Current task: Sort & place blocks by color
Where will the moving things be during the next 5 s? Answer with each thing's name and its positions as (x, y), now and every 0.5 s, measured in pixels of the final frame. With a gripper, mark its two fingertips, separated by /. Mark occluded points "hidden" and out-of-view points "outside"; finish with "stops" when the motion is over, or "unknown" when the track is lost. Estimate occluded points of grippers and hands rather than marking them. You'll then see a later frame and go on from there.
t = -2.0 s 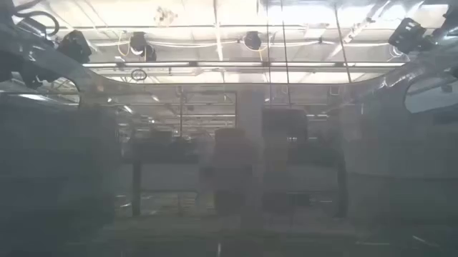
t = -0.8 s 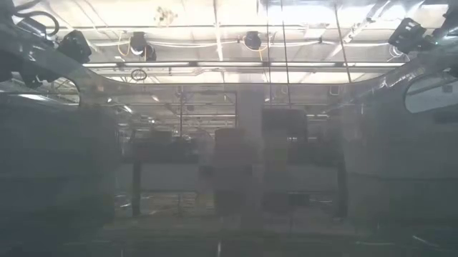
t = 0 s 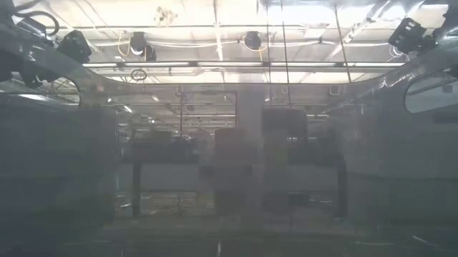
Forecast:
robot's right gripper: (403, 46)/(419, 54) (403, 46)/(419, 54) (403, 46)/(419, 54) (403, 46)/(419, 54) (381, 52)/(393, 61) (367, 60)/(375, 72) (354, 54)/(359, 67) (340, 42)/(345, 54) (317, 50)/(323, 60) (321, 106)/(333, 108) (328, 146)/(340, 147)

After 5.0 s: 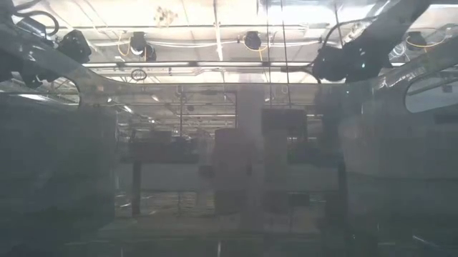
robot's left gripper: (77, 67)/(90, 59) (77, 67)/(90, 59) (77, 67)/(90, 59) (77, 67)/(90, 59) (78, 60)/(89, 50) (105, 72)/(111, 58) (116, 44)/(111, 27) (127, 60)/(124, 42) (141, 91)/(144, 77) (127, 125)/(131, 127) (110, 148)/(123, 149)
robot's right gripper: (328, 146)/(340, 147) (325, 160)/(338, 160) (328, 166)/(333, 165) (315, 144)/(320, 144) (279, 68)/(282, 71) (259, 26)/(261, 30) (243, 69)/(245, 71) (238, 98)/(243, 102) (236, 96)/(244, 102) (237, 98)/(244, 103) (237, 100)/(245, 104)

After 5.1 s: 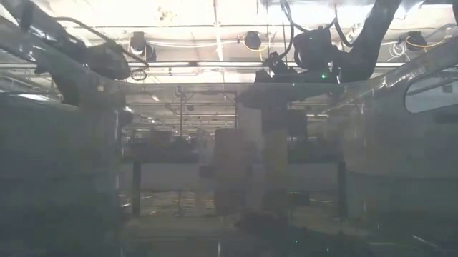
light green block: hidden hidden hidden (174, 50) (174, 31) (163, 72) (105, 68) (37, 97) hidden hidden hidden
robot's left gripper: (106, 153)/(120, 154) (111, 161)/(116, 162) (144, 139)/(147, 138) (184, 22)/(184, 18) outside (174, 57)/(174, 51) (110, 57)/(112, 49) (41, 106)/(46, 100) (42, 111)/(55, 88) (123, 39)/(125, 12) (139, 46)/(142, 29)
robot's right gripper: (237, 100)/(245, 104) (237, 101)/(245, 104) (238, 102)/(246, 106) (239, 103)/(247, 107) (239, 101)/(247, 106) (238, 103)/(245, 108) (244, 75)/(250, 80) (284, 91)/(292, 94) (301, 107)/(309, 109) (322, 113)/(334, 113) (344, 132)/(363, 133)

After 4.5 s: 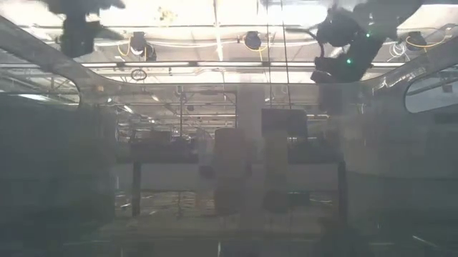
small olive green block: hidden hidden hidden hidden (309, 102) (280, 81) (250, 60) (227, 42) (226, 37) stops
robot's left gripper: (123, 39)/(125, 12) (139, 46)/(142, 29) (140, 47)/(143, 31) (140, 47)/(143, 32) (142, 47)/(147, 35) (165, 44)/(167, 44) (192, 39)/(196, 45) (204, 25)/(209, 29) (207, 9)/(212, 11) (209, 13)/(211, 15) (212, 22)/(215, 23)
robot's right gripper: (322, 113)/(334, 113) (344, 132)/(363, 133) (356, 156)/(372, 153) (364, 159)/(367, 158) (303, 119)/(305, 119) (252, 54)/(253, 56) (235, 43)/(235, 47) (227, 36)/(228, 40) (225, 28)/(226, 33) stops

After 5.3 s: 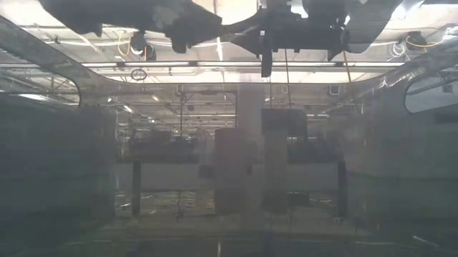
small olive green block: (226, 34) (227, 33) (227, 31) (227, 31) (227, 47) (225, 49) (224, 47) (224, 46) (224, 49) (193, 55) (114, 71)
robot's left gripper: (221, 20)/(227, 30) (220, 31)/(228, 39) (224, 34)/(227, 37) (224, 39)/(226, 40) (225, 37)/(229, 43) (225, 41)/(229, 47) (225, 41)/(229, 47) (224, 41)/(228, 47) (225, 44)/(228, 48) (210, 55)/(213, 57) (111, 77)/(113, 67)
robot's right gripper: (226, 30)/(226, 35) (225, 30)/(225, 34) (225, 28)/(225, 32) (225, 32)/(225, 37) (226, 47)/(226, 51) (226, 46)/(226, 51) (226, 44)/(226, 49) (226, 42)/(226, 46) (225, 36)/(227, 47) (248, 58)/(253, 72) (264, 71)/(269, 84)

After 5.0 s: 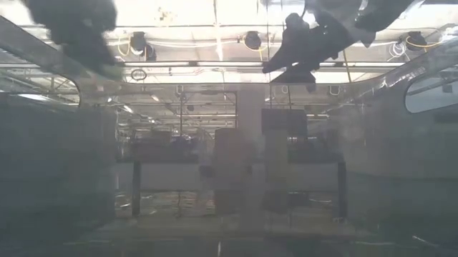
tall yellow block: (276, 160) (276, 160) (276, 160) (276, 160) (276, 160) (245, 49) (237, 36) (229, 24) (222, 12) (217, 9) (212, 6)
robot's left gripper: (111, 77)/(113, 67) (41, 116)/(48, 109) (36, 123)/(50, 109) (41, 123)/(54, 109) (44, 122)/(58, 108) (46, 121)/(60, 105) (153, 45)/(150, 15) (187, 5)/(191, 2) (203, 26)/(209, 24) (204, 32)/(208, 29) (206, 30)/(208, 27)
robot's right gripper: (264, 71)/(269, 84) (265, 88)/(264, 98) (269, 104)/(259, 111) (275, 135)/(263, 138) (269, 148)/(263, 149) (243, 32)/(241, 35) outside outside (211, 9)/(212, 15) (200, 9)/(202, 15) (203, 6)/(206, 20)

